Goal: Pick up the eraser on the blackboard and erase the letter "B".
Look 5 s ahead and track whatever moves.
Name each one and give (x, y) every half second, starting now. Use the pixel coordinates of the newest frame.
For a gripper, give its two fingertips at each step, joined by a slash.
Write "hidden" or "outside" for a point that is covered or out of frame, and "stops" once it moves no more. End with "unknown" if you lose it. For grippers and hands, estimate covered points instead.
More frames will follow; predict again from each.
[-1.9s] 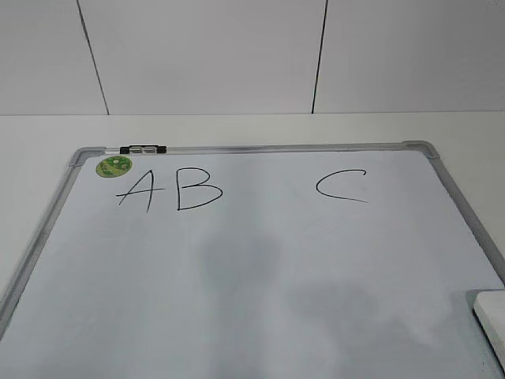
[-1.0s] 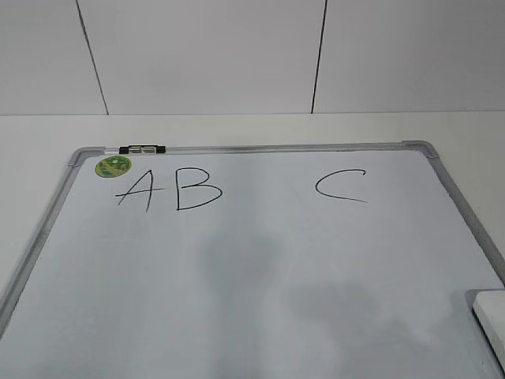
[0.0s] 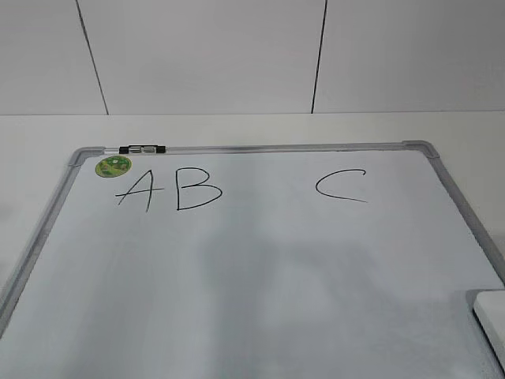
robot's left gripper: outside outside outside/(10, 182) (17, 212)/(48, 213) (51, 224)/(79, 226) (60, 216)/(82, 218) (68, 210)/(88, 212) (66, 211)/(83, 214) (68, 219)/(85, 221) (77, 221)/(81, 221) (78, 221)/(81, 221)

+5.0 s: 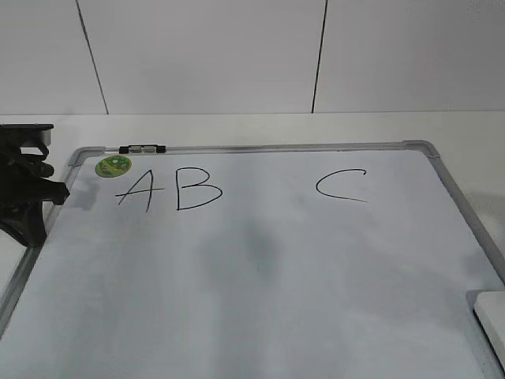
robot's right gripper: outside outside outside outside (502, 344)/outside (500, 331)/outside outside outside outside outside (500, 358)/outside

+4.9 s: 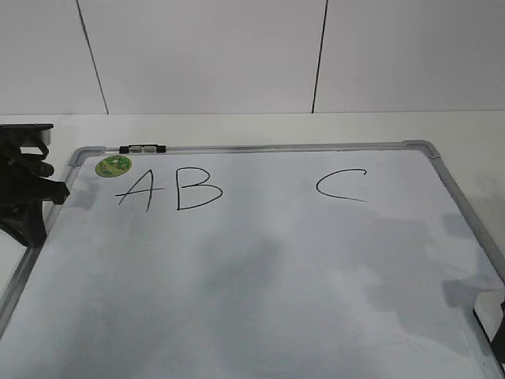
white board eraser: (503, 328) (503, 328) (503, 328) (503, 328) (503, 326) (490, 307) (421, 244) (353, 181) (285, 176) (242, 182) (232, 190)
robot's right gripper: (501, 356)/outside (498, 360)/outside (503, 358)/outside (503, 358)/outside (503, 356)/outside (496, 332)/outside (467, 218)/outside (334, 174)/(374, 165) (245, 163)/(279, 151) (224, 175)/(256, 163) (209, 191)/(241, 177)

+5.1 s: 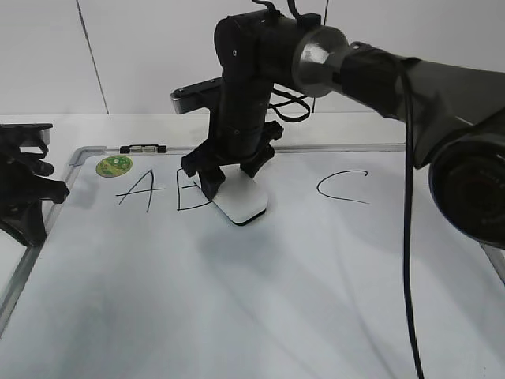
white board eraser: (230, 192) (226, 194) (215, 197) (209, 201) (208, 202) (208, 202) (208, 202) (208, 202) (208, 202) (201, 206) (200, 207)
robot's right gripper: (209, 191)/(240, 176) (201, 197)/(233, 181) (190, 202)/(223, 186) (182, 212)/(217, 195) (185, 211)/(220, 194) (187, 210)/(221, 192) (183, 202)/(223, 183) (184, 202)/(223, 183) (186, 201)/(221, 184) (177, 205)/(212, 189) (180, 207)/(214, 189)

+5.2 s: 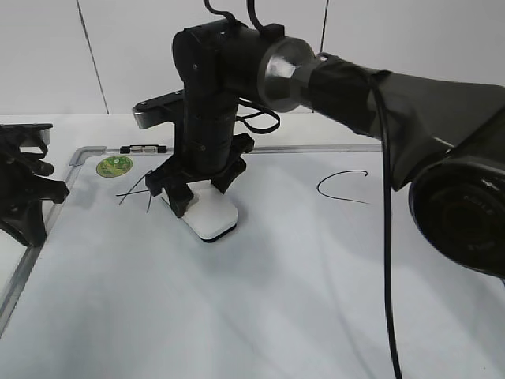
white board eraser: (200, 207) (217, 197) (237, 184) (230, 188) (219, 192) (215, 189) (212, 187) (209, 186) (205, 187) (204, 186) (216, 178)
robot's right gripper: (181, 207)/(216, 189) (205, 192)/(239, 177) (222, 183)/(254, 170) (207, 191)/(239, 175) (196, 196)/(230, 181) (184, 180)/(218, 166) (190, 180)/(223, 164) (186, 187)/(219, 172) (183, 188)/(216, 173) (183, 191)/(215, 174) (193, 185)/(225, 171)

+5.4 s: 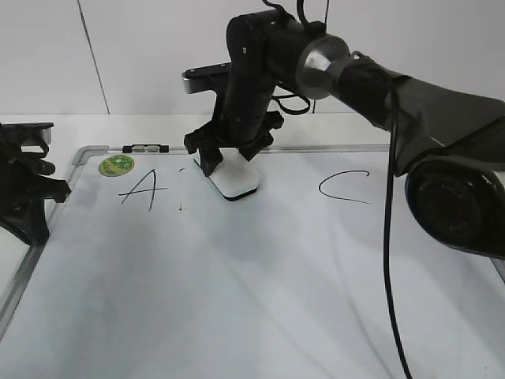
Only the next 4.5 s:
white board eraser: (226, 171) (212, 177) (202, 180) (205, 179) (215, 175) (206, 179) (218, 175) (231, 167) (230, 152) (197, 188)
robot's right gripper: (215, 170)/(247, 160) (199, 178)/(230, 164) (181, 186)/(213, 170) (181, 186)/(213, 170) (210, 170)/(242, 159) (180, 184)/(213, 170) (187, 181)/(219, 168) (213, 166)/(245, 156) (208, 127)/(245, 120) (167, 182)/(207, 166)

